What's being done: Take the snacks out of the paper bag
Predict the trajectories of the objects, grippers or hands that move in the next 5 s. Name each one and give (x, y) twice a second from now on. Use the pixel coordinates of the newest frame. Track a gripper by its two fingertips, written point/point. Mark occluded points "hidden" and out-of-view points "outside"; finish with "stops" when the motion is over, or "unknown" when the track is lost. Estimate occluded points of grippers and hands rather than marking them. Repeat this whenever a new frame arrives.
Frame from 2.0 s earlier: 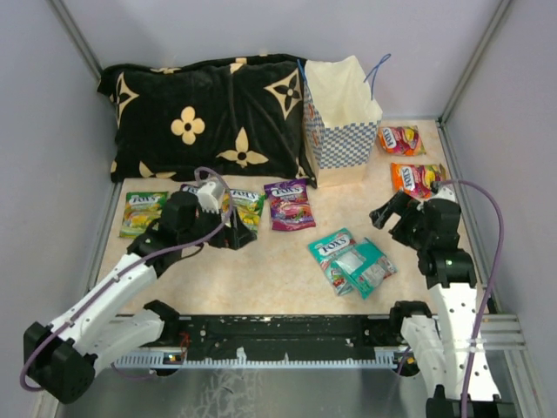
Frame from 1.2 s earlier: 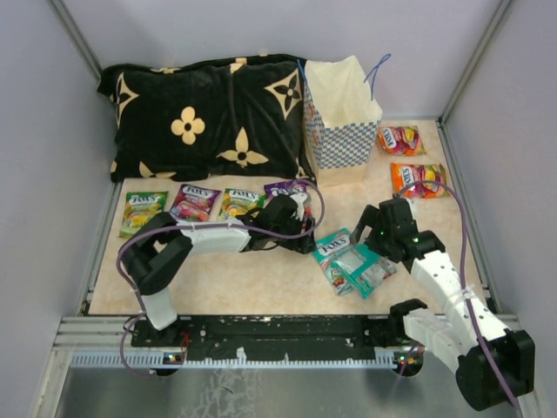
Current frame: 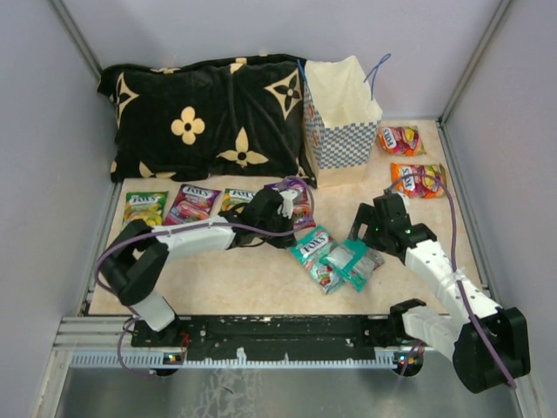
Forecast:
teal Fox's candy bag: (320, 259) (278, 271) (266, 274) (261, 275) (248, 275) (238, 275) (230, 277) (212, 276) (196, 269) (189, 265) (189, 264)
teal Fox's candy bag: (353, 264) (343, 260) stops
robot's left gripper: (296, 243)/(296, 243) (245, 267)/(245, 267) (214, 258)/(239, 255) (239, 256)/(255, 258) (223, 268)/(237, 264) (200, 264)/(221, 257) (218, 266)/(240, 263) (211, 251)/(235, 247) (194, 227)/(220, 223) (195, 227)/(221, 225) (249, 225)/(270, 230)
robot's right gripper: (351, 235)/(379, 245) (320, 241)/(349, 241) (284, 267)/(307, 261) (285, 275)/(299, 273) (274, 268)/(279, 267) (254, 261)/(274, 255) (252, 279)/(264, 278) (240, 277)/(243, 277) (222, 269)/(222, 269) (209, 258)/(221, 260) (287, 239)/(311, 240)

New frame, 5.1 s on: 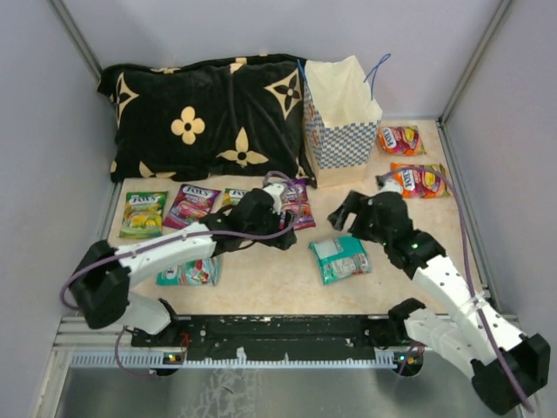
teal Fox's candy bag: (340, 259) (340, 259) (340, 259) (338, 260) (337, 262) (336, 264) (319, 247) (293, 239) (271, 254) (266, 260) (265, 261)
robot's left gripper: (275, 231)/(295, 238) (304, 239)/(321, 243) (308, 243)/(319, 245) (306, 249)/(314, 250) (297, 252)/(308, 253) (307, 254)/(309, 254) (294, 226)/(294, 226) (276, 227)/(276, 227) (262, 236)/(262, 236) (259, 241)/(259, 241) (243, 222)/(260, 248)
robot's right gripper: (329, 217)/(352, 225) (357, 232)/(372, 239) (352, 229)/(364, 234) (355, 232)/(358, 233) (357, 235)/(357, 235) (357, 237)/(357, 237) (350, 220)/(350, 220) (319, 219)/(340, 218) (294, 242)/(306, 225) (262, 271)/(273, 248) (263, 261)/(265, 258)

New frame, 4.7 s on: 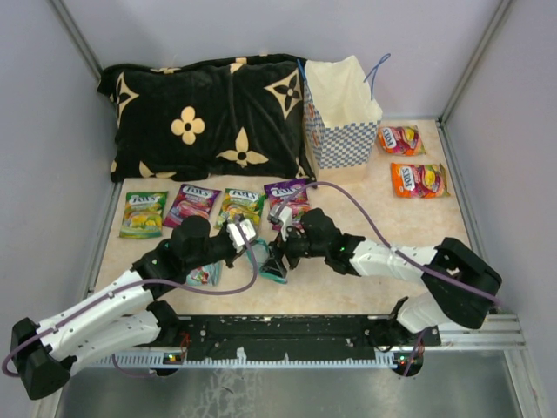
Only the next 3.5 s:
robot's left gripper: (257, 242)/(257, 242) (226, 208)/(252, 229) (199, 184)/(229, 185) (200, 195)/(229, 195) (205, 204)/(233, 205) (208, 207)/(236, 208) (209, 203)/(236, 205) (211, 186)/(238, 192)
robot's right gripper: (260, 268)/(268, 253) (273, 257)/(275, 254) (268, 262)/(270, 259) (247, 291)/(261, 260) (255, 262)/(269, 251) (251, 269)/(265, 261) (244, 254)/(268, 237) (312, 208)/(338, 203)

